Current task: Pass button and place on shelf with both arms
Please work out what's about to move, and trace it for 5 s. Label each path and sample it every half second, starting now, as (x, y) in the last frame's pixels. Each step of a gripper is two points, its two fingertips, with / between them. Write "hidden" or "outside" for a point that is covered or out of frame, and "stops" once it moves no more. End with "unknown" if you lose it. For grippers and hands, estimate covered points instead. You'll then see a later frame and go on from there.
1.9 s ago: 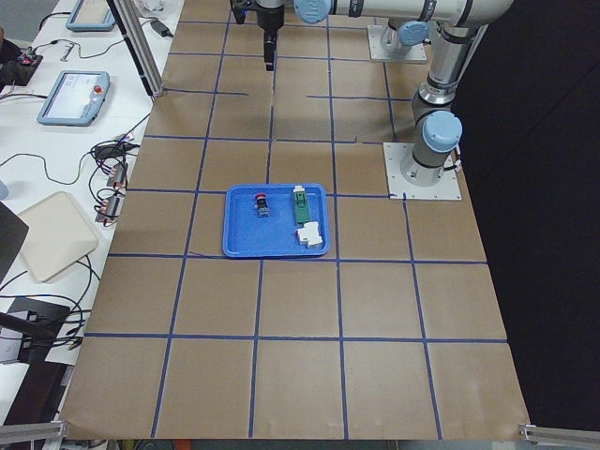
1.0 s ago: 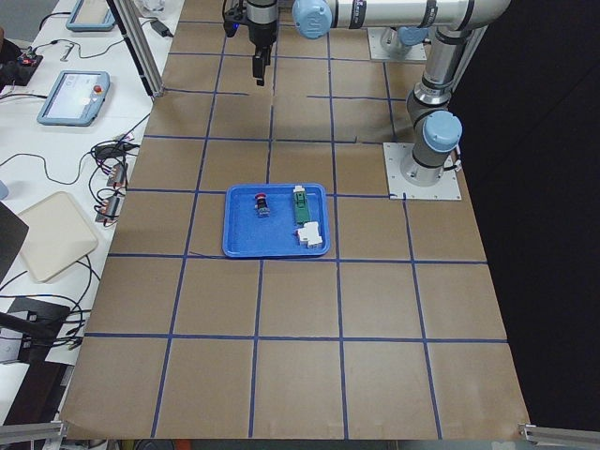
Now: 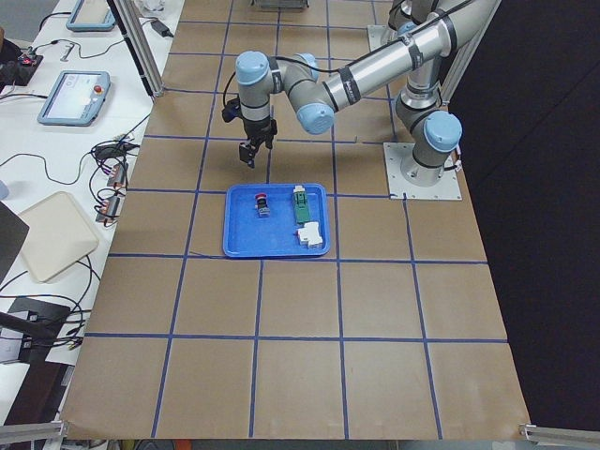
red-capped black push button: (262, 204) (262, 204) (262, 204) (262, 204) (259, 199) (256, 194) (255, 176) (259, 119) (263, 64) (266, 39) hidden
robot's left gripper: (253, 167)/(269, 150) (254, 194)/(274, 180) (252, 212)/(276, 203) (253, 216)/(276, 209) (255, 216)/(275, 210) (256, 212)/(267, 209) (248, 174)/(258, 172) (252, 115)/(263, 113) (260, 72)/(270, 70) (263, 46)/(273, 44) (267, 32)/(277, 29)

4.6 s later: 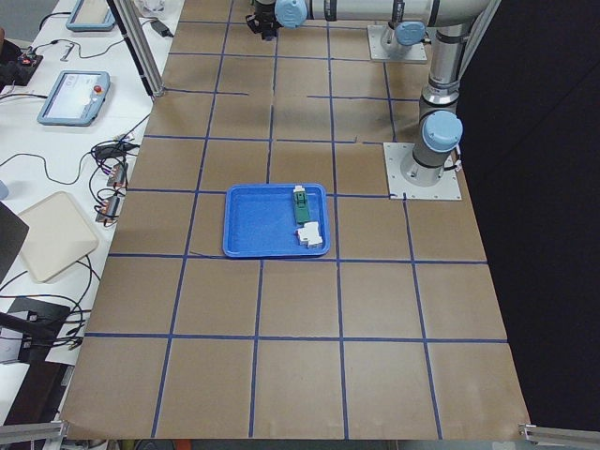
robot's left gripper: (264, 42)/(274, 39) (268, 27)/(278, 24) (267, 12)/(277, 10) (264, 7)/(274, 5) (264, 6)/(274, 4) (266, 4)/(277, 2) (269, 2)/(280, 1) (269, 1)/outside outside (260, 30)/(283, 21) (258, 64)/(277, 52)

